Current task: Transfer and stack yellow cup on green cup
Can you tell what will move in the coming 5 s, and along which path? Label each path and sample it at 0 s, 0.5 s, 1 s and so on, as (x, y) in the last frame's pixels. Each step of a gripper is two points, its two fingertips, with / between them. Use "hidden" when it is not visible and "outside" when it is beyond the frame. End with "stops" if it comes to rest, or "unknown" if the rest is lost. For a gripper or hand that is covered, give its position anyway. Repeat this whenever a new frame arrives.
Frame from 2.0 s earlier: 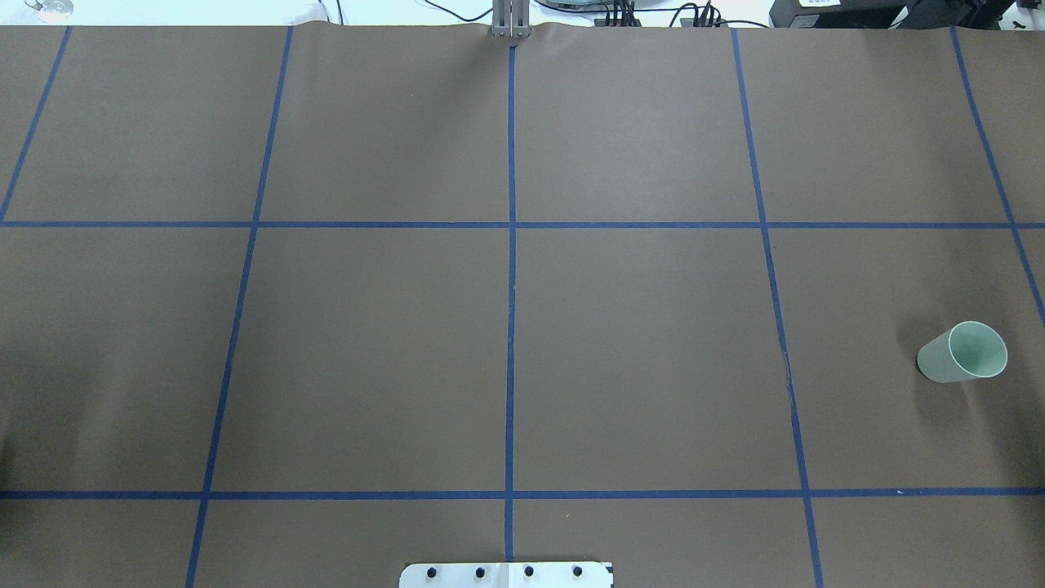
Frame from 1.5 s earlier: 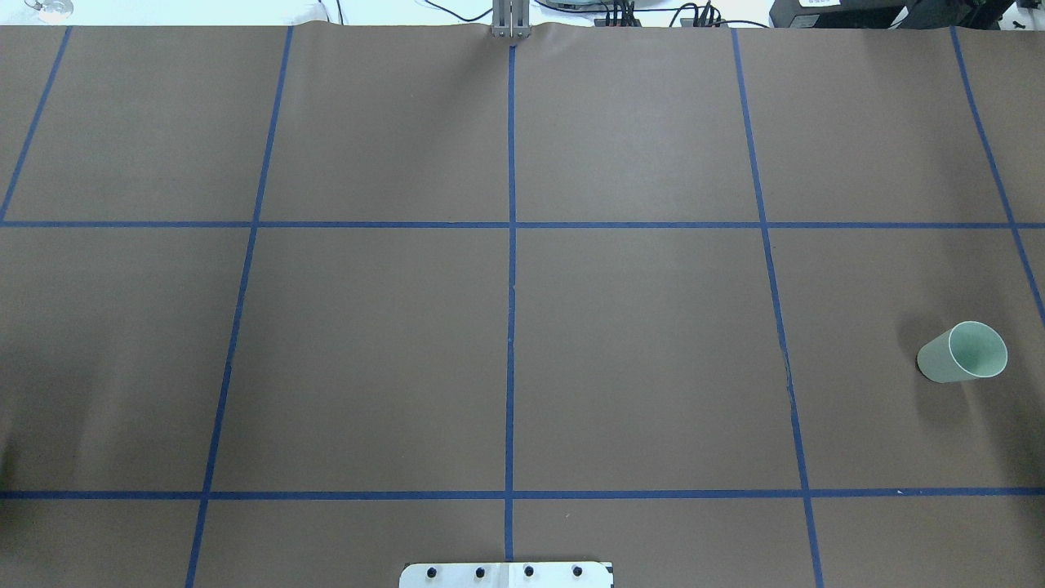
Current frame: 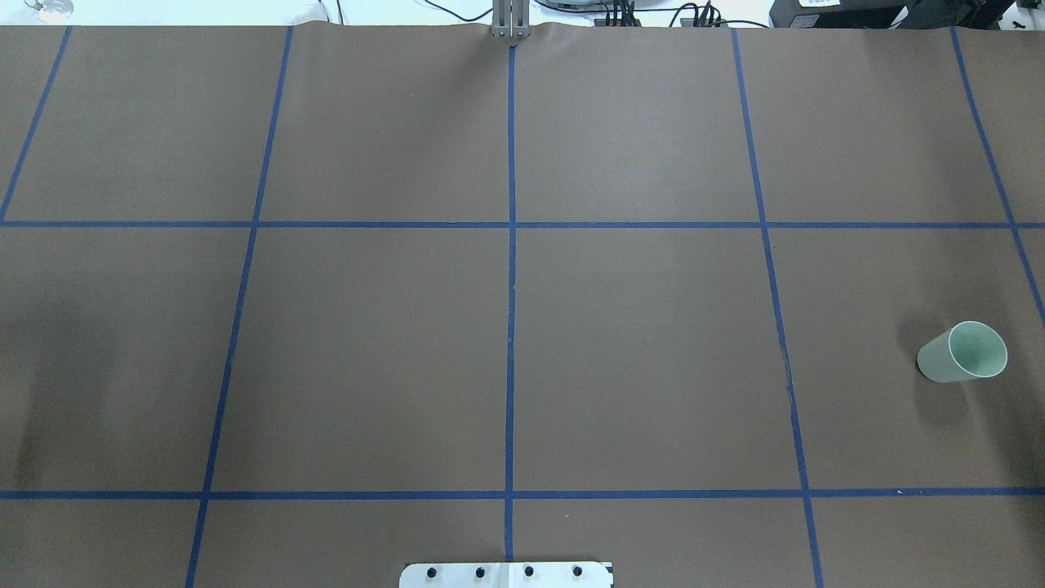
robot's left gripper: outside outside outside outside outside outside outside outside outside outside (14, 154)/(26, 195)

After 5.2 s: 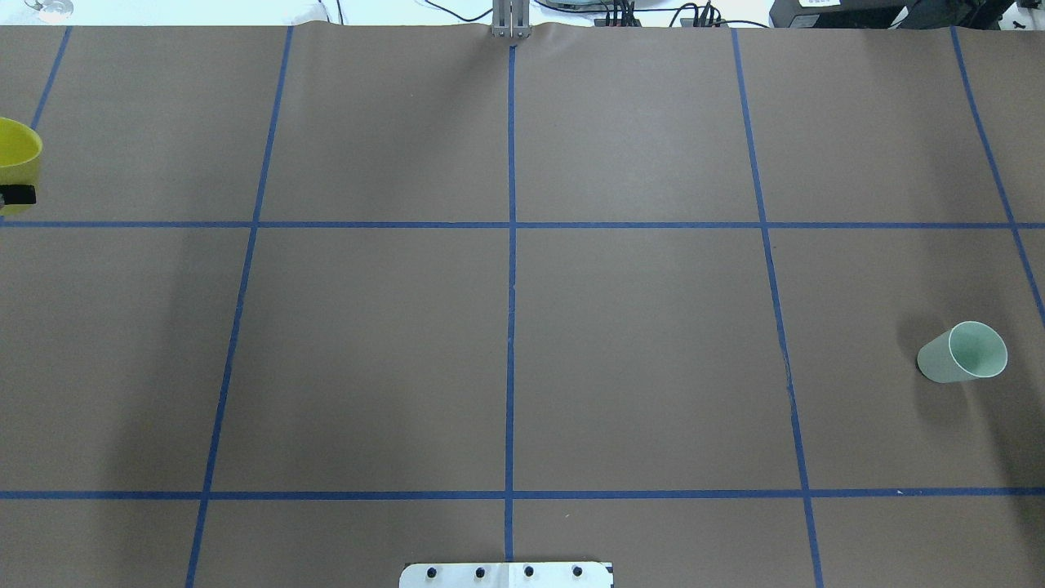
yellow cup: (3, 165) (126, 201) (251, 226) (348, 225) (395, 210) (432, 202) (444, 203) (458, 229) (460, 235) (462, 239) (462, 244)
robot's left gripper: (30, 147)/(39, 192) (165, 187)/(159, 239) (299, 216)/(292, 270) (388, 213)/(387, 264) (423, 194)/(427, 242) (457, 190)/(464, 237) (468, 191)/(474, 239) (481, 213)/(485, 263) (485, 220)/(489, 271) stops
robot's right gripper: outside outside outside (1012, 155)/outside (860, 138)/(911, 153) (694, 164)/(754, 180) (583, 187)/(654, 205) (515, 210)/(590, 228) (468, 221)/(545, 240) (464, 238)/(539, 254) (470, 241)/(541, 255)

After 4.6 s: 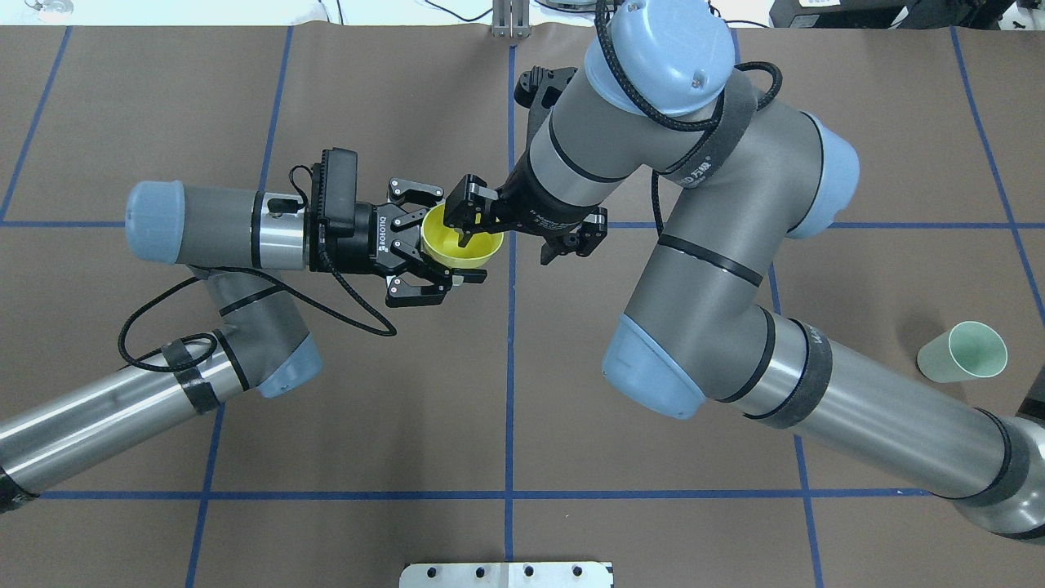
yellow cup: (462, 240) (462, 245) (463, 251) (471, 254) (494, 242) (560, 210) (665, 151) (774, 125) (862, 143) (919, 164) (963, 176)
robot's left gripper: (485, 221)/(488, 273) (485, 223)/(487, 274) (488, 232)/(490, 284) (486, 235)/(487, 299) (481, 219)/(486, 288) (480, 215)/(486, 284) (477, 209)/(485, 277) (452, 169)/(466, 232) (380, 100)/(406, 154) (271, 99)/(308, 141) (135, 121)/(182, 152)
robot's right gripper: (465, 240)/(540, 256) (471, 242)/(536, 254) (490, 248)/(499, 250) (500, 251)/(505, 252) (511, 252)/(514, 253) (569, 215)/(572, 216) (674, 149)/(677, 149) (805, 120)/(809, 120) (892, 141)/(895, 141) (949, 159)/(952, 159) (995, 168)/(998, 168)

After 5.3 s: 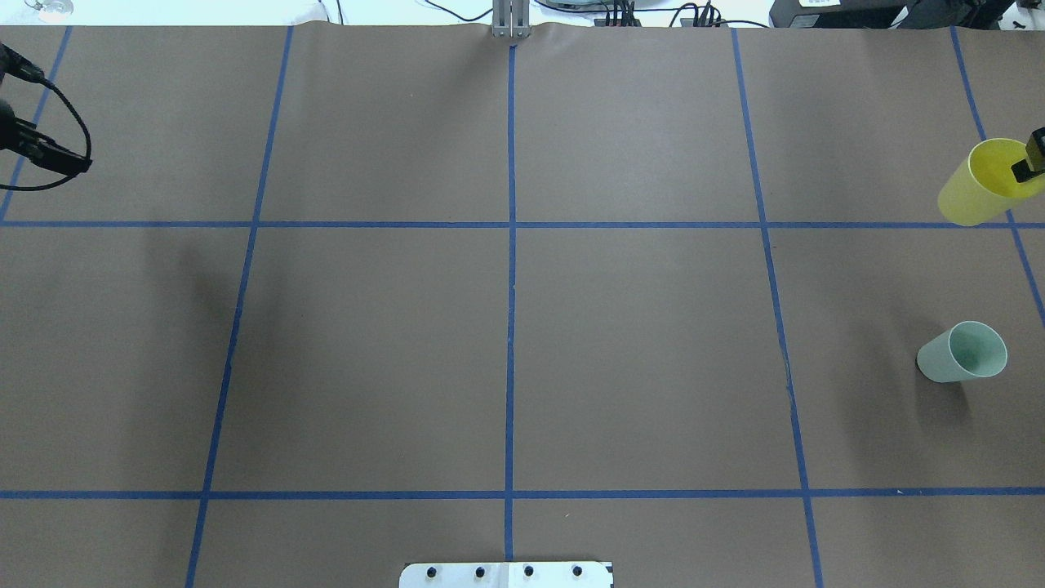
yellow cup: (988, 181) (997, 186) (1003, 191) (1008, 202) (1020, 236) (1018, 267) (1010, 296) (1001, 325) (992, 334) (982, 342) (975, 348)
robot's left gripper: (42, 128)/(94, 161) outside outside outside outside outside stops
robot's right gripper: (1019, 175)/(1022, 174) (1032, 180)/(1035, 179) (1036, 184)/(1039, 183) (1036, 185)/(1039, 185) outside outside outside (1032, 323)/(1034, 322) (1034, 329)/(1038, 329) (1022, 327)/outside (1029, 316)/outside

